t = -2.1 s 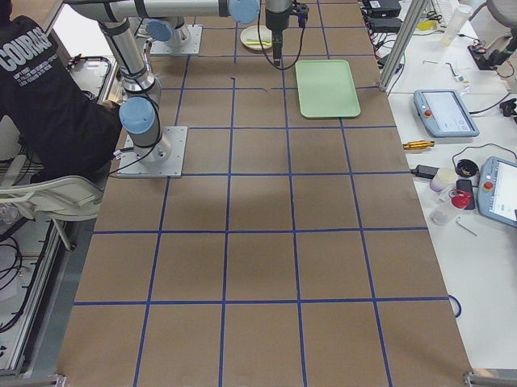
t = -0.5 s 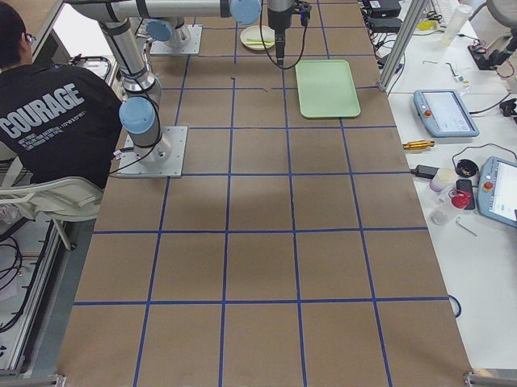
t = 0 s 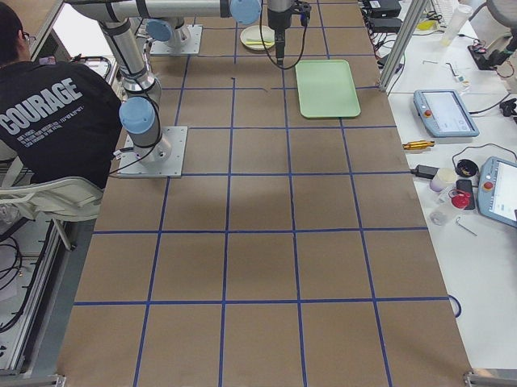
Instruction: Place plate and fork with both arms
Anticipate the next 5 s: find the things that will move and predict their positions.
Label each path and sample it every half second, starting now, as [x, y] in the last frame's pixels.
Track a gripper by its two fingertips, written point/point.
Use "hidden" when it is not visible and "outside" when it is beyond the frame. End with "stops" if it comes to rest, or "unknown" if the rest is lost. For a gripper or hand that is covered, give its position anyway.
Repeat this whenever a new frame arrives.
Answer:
white round plate: [258, 37] [258, 37] [258, 37] [258, 37] [264, 35] [272, 35] [298, 54] [325, 73] [327, 81] stops
yellow plastic fork: [260, 42] [260, 42] [260, 42] [260, 42] [266, 40] [273, 40] [299, 59] [325, 78] [327, 87] stops
robot's left gripper: outside/[277, 2] outside/[278, 3] [271, 7]/[271, 15] [261, 23]/[260, 29] [260, 29]/[260, 30] [270, 25]/[270, 25] [299, 32]/[299, 33] [325, 59]/[325, 59] [324, 73]/[324, 74] [323, 62]/[324, 65] [299, 16]/[300, 26]

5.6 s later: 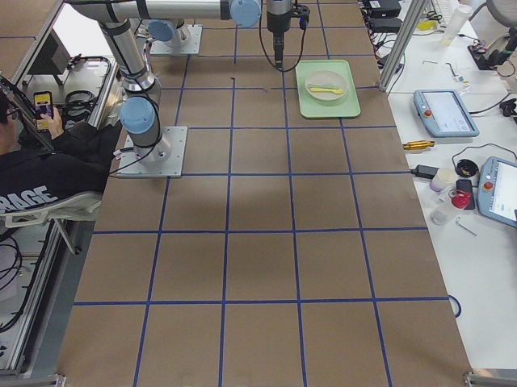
robot's right gripper: [279, 52]/[279, 67] [290, 53]/[291, 68] [324, 59]/[327, 73] [328, 71]/[329, 83] [328, 83]/[329, 93] [327, 85]/[327, 94] [324, 88]/[324, 97] [323, 89]/[323, 98] [322, 89]/[322, 98] [321, 91]/[322, 98] [322, 93]/[322, 96]

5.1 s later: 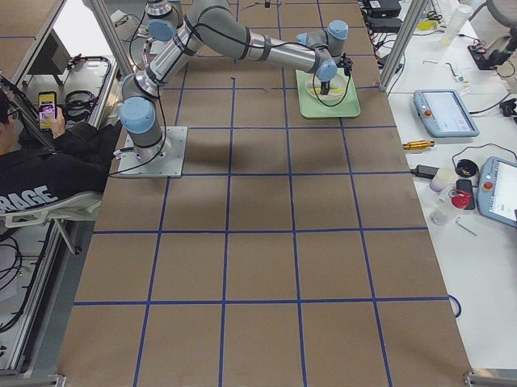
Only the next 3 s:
yellow plastic fork: [326, 90] [326, 87] [328, 93] [329, 102] [328, 106] stops
robot's right gripper: [322, 93]/[322, 95] [321, 92]/[321, 93] [324, 93]/[324, 95] [324, 104]/[324, 106] [323, 106]/[324, 109] [318, 95]/[322, 107] [299, 77]/[302, 91]

